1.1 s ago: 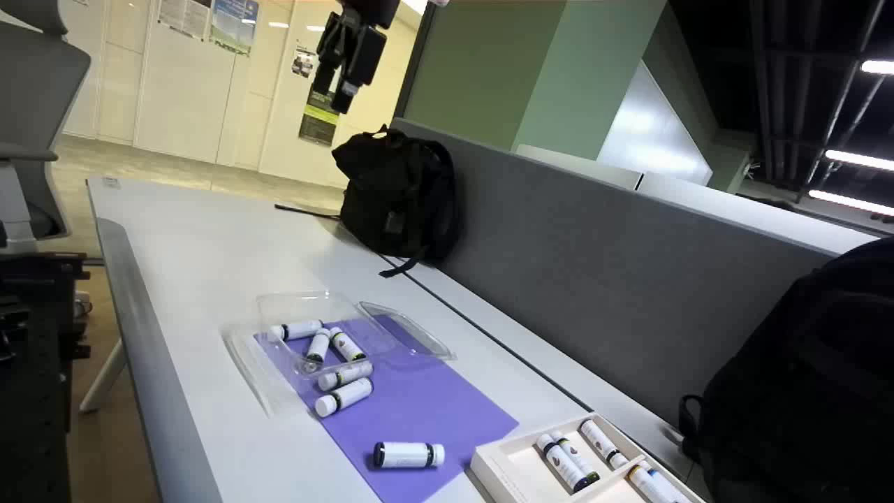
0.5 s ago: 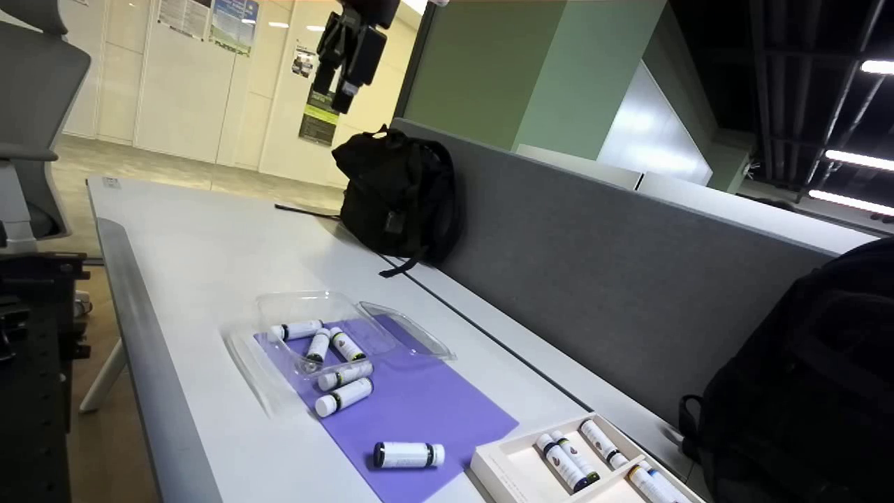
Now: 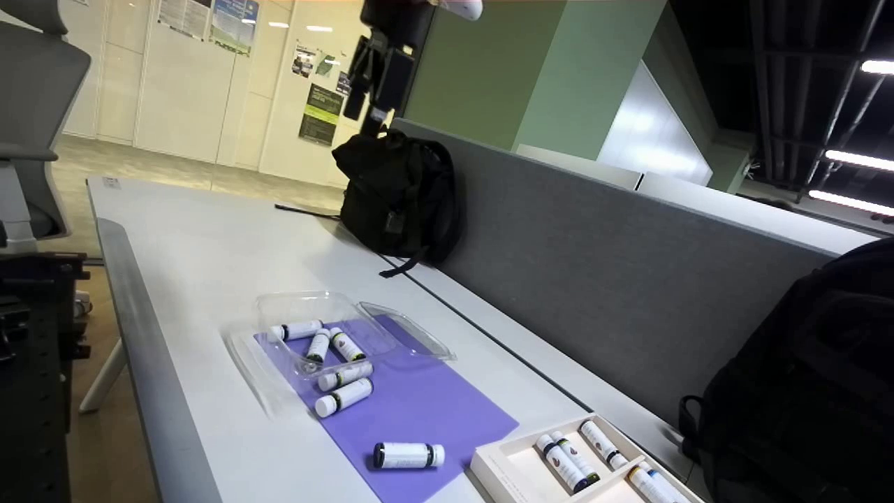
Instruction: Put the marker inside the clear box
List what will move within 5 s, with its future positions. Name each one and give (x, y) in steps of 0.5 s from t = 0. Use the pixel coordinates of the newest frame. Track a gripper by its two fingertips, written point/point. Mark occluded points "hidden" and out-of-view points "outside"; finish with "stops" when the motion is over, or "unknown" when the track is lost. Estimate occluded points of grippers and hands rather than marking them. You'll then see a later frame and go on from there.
white cylindrical marker with dark end: (409, 456) (409, 456) (409, 456) (409, 456) (409, 455) (409, 457) (412, 464) (415, 473) (409, 455) (402, 437) (401, 434)
black robot gripper: (351, 117)/(367, 140) (380, 183)/(397, 214) (409, 248)/(426, 289) (427, 335)/(448, 393) (419, 422)/(445, 493) (413, 446)/(433, 502) (416, 460)/(425, 502) (418, 464)/(421, 502) (412, 446)/(420, 492) (406, 427)/(419, 480) (395, 419)/(405, 465)

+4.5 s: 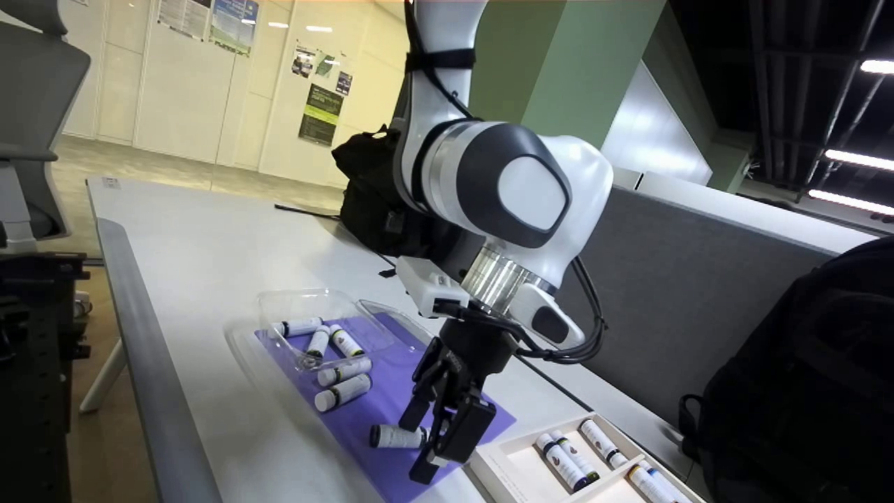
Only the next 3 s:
white cylindrical marker with dark end: (402, 437) (402, 434) (401, 430) (402, 413) (381, 351) (355, 277) (291, 323)
black robot gripper: (407, 428)/(420, 481) (396, 419)/(406, 466) (388, 411)/(394, 450) (393, 403)/(397, 429) (372, 344)/(378, 364) (345, 273)/(352, 289) (379, 288)/(387, 325)

